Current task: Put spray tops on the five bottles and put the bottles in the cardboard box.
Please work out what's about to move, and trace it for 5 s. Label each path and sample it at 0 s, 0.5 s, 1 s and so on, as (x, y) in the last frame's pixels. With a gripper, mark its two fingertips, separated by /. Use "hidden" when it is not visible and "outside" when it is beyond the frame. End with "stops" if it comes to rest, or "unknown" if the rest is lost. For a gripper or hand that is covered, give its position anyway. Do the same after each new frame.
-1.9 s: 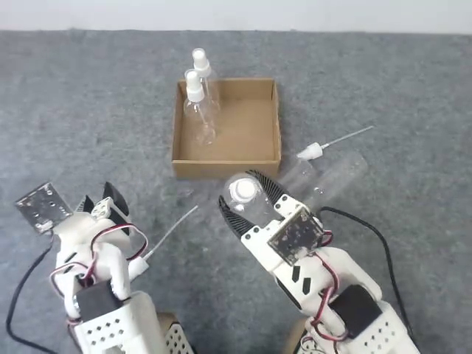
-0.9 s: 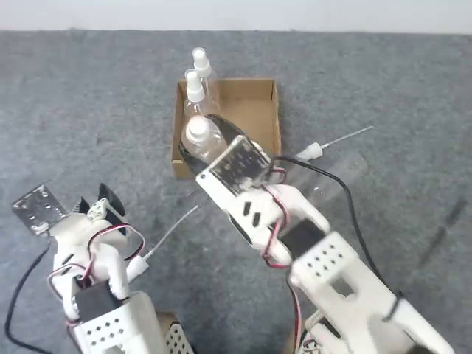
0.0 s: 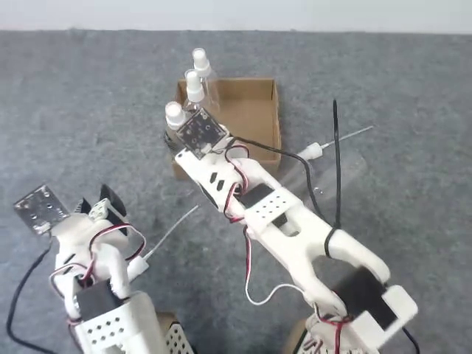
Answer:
clear bottle with white spray top: (184, 131) (192, 128) (192, 134) (192, 136) (194, 136) (196, 135) stops
right gripper: (165, 133)/(194, 111) (172, 131)/(201, 110) (173, 140)/(201, 119) (173, 143)/(202, 122) (177, 145)/(204, 125) (183, 148)/(208, 128) (182, 150)/(210, 130) (185, 153)/(224, 129) (189, 164)/(231, 137) (195, 177)/(236, 147) (233, 168)/(269, 146)

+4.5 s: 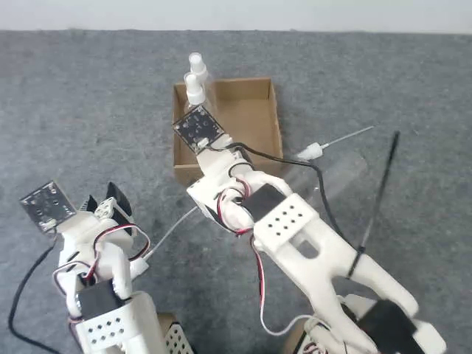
white spray top with tube: (326, 145) (326, 145) (326, 145) (326, 145) (326, 145) (331, 177) (333, 194) (335, 206) (338, 214) (339, 216) (341, 208)
clear plastic bottle: (288, 182) (288, 182) (288, 182) (288, 182) (288, 183) (286, 198) (287, 204) (289, 206) stops
clear plastic bottle: (338, 179) (338, 179) (338, 179) (338, 179) (338, 179) hidden hidden hidden (402, 235) (404, 237) (407, 243)
right gripper: (195, 177)/(236, 147) (233, 168)/(269, 146) (271, 159)/(302, 145) (309, 150)/(335, 144) (310, 158)/(332, 152) (318, 186)/(332, 176) (322, 201)/(333, 191) (325, 212)/(334, 201) (328, 224)/(337, 211) (332, 229)/(339, 216) (337, 214)/(343, 205)

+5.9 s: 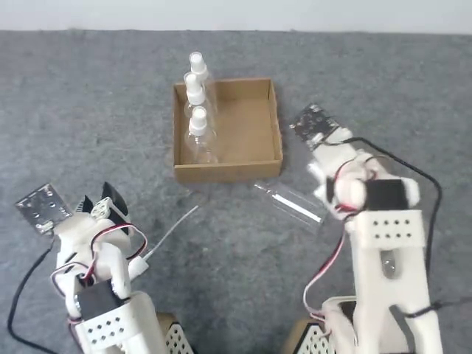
white spray top with tube: (332, 179) (266, 202) (263, 208) (260, 213) (257, 219) stops
right gripper: (328, 184)/(334, 176) (264, 204)/(270, 198) (265, 208)/(274, 198) (265, 212)/(278, 199) (265, 216)/(282, 199) (312, 230)/(325, 208) (358, 243)/(367, 218) (397, 256)/(402, 226) (407, 263)/(410, 230) (409, 264)/(413, 230) (405, 265)/(410, 231)

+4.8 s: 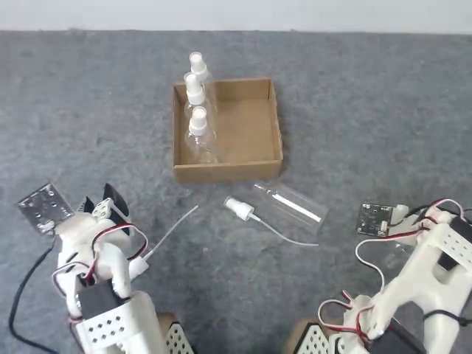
clear plastic bottle: (412, 245) (401, 247) (387, 248) (363, 240) (359, 233) (359, 235) hidden hidden hidden hidden hidden
right gripper: (408, 264)/(414, 231) (400, 265)/(404, 232) (389, 266)/(394, 233) (367, 267)/(381, 235) (351, 254)/(376, 229) (345, 246)/(372, 227) (346, 243)/(374, 227) (347, 241)/(376, 227) (348, 239)/(377, 228) (348, 237)/(379, 227) (350, 234)/(380, 225)

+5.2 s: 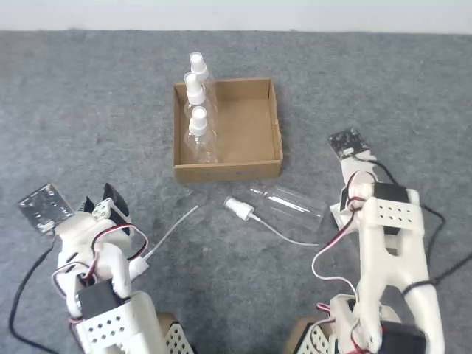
clear plastic bottle: hidden hidden (333, 206) (327, 175) (338, 166) (359, 171) (364, 171) (368, 172) (374, 173) stops
left gripper: (88, 196)/(107, 183) (88, 196)/(107, 183) (88, 196)/(107, 183) (88, 196)/(107, 183) (96, 190)/(111, 180) (109, 178)/(117, 176) (127, 174)/(132, 172) (161, 181)/(167, 178) (200, 198)/(212, 190) (217, 209)/(235, 194) (219, 214)/(238, 197)
right gripper: (350, 232)/(381, 223) (331, 224)/(366, 213) (305, 204)/(343, 189) (302, 173)/(340, 158) (315, 160)/(353, 152) (340, 157)/(377, 160) (345, 156)/(382, 161) (349, 156)/(386, 162) (355, 156)/(392, 164) stops

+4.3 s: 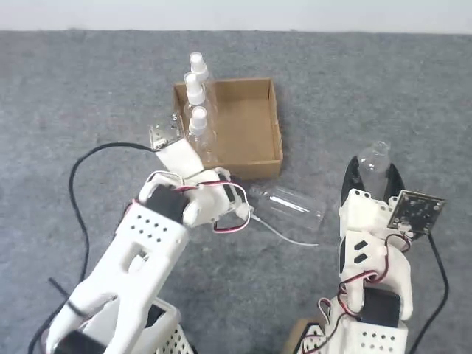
white spray top with tube: (257, 219) (257, 219) (257, 219) (253, 221) (249, 223) (246, 226) (245, 235) (243, 236) (238, 234) (232, 232) (227, 228)
left gripper: (215, 207)/(234, 193) (218, 212)/(237, 196) (221, 217)/(240, 199) (224, 216)/(240, 202) (228, 214)/(240, 204) (229, 213)/(239, 206) (225, 211)/(235, 206) (223, 211)/(233, 206) (218, 208)/(228, 204) (213, 206)/(223, 202) (207, 201)/(217, 196)

